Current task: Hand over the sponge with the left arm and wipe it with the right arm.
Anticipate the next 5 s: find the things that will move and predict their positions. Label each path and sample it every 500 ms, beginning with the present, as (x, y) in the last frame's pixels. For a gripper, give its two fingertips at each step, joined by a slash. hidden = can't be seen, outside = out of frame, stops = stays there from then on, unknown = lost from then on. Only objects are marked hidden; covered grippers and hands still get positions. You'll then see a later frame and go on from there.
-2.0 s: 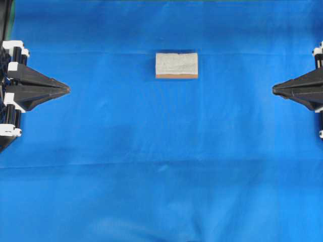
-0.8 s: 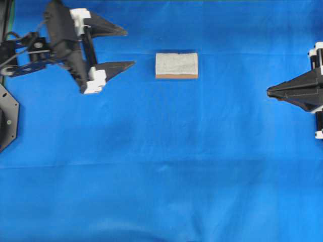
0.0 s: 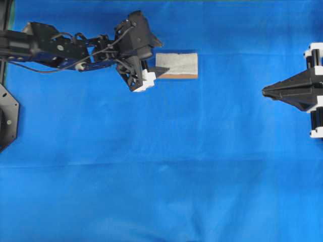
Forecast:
grey and orange sponge: (177, 66) (177, 66) (178, 66) (170, 67) (167, 96) (166, 111) stops
robot's left gripper: (164, 41)/(172, 73) (168, 50)/(176, 80) (167, 56)/(173, 79) (166, 54)/(169, 71) (164, 92)/(166, 112) (163, 103)/(165, 122) stops
robot's right gripper: (268, 97)/(267, 87) (266, 92)/(266, 81) (265, 92)/(265, 82) (264, 93)/(263, 82) (262, 93)/(262, 83) (250, 93)/(250, 83) (208, 126)/(206, 86) (175, 131)/(175, 92) (172, 127)/(174, 90) (169, 130)/(171, 95) (169, 125)/(171, 102)

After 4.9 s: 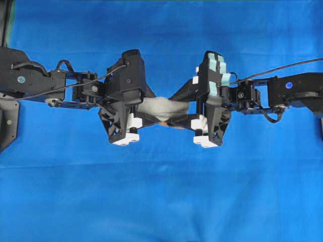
grey and orange sponge: (164, 111) (172, 112) (179, 113) (180, 116) (178, 119) (179, 101) (177, 101) (177, 102) (178, 97) (179, 96) (176, 130)
robot's left gripper: (162, 104)/(164, 122) (161, 96)/(163, 130) (133, 90)/(134, 125) (128, 86)/(127, 123) stops
robot's right gripper: (169, 127)/(171, 100) (172, 125)/(173, 103) (188, 126)/(189, 105) (183, 127)/(185, 107) (182, 130)/(183, 113) (181, 111)/(185, 95) (182, 104)/(185, 88) (180, 135)/(183, 119) (184, 103)/(188, 88) (184, 112)/(187, 97) (183, 147)/(185, 132)

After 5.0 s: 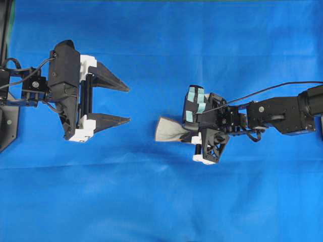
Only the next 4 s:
grey and orange sponge: (176, 131) (178, 123) (179, 109) stops
robot's left gripper: (129, 88)/(129, 123) (129, 87)/(129, 123) (129, 88)/(129, 123) (129, 88)/(129, 123) (129, 88)/(129, 123) (129, 88)/(129, 123) (129, 88)/(129, 123) (128, 86)/(128, 123) (100, 80)/(97, 117)
robot's right gripper: (183, 147)/(185, 132) (183, 127)/(186, 111) (184, 111)/(187, 96) (184, 111)/(187, 97) (184, 120)/(191, 91) (183, 117)/(190, 88) (185, 111)/(192, 80) (205, 108)/(210, 72) (251, 100)/(254, 61)

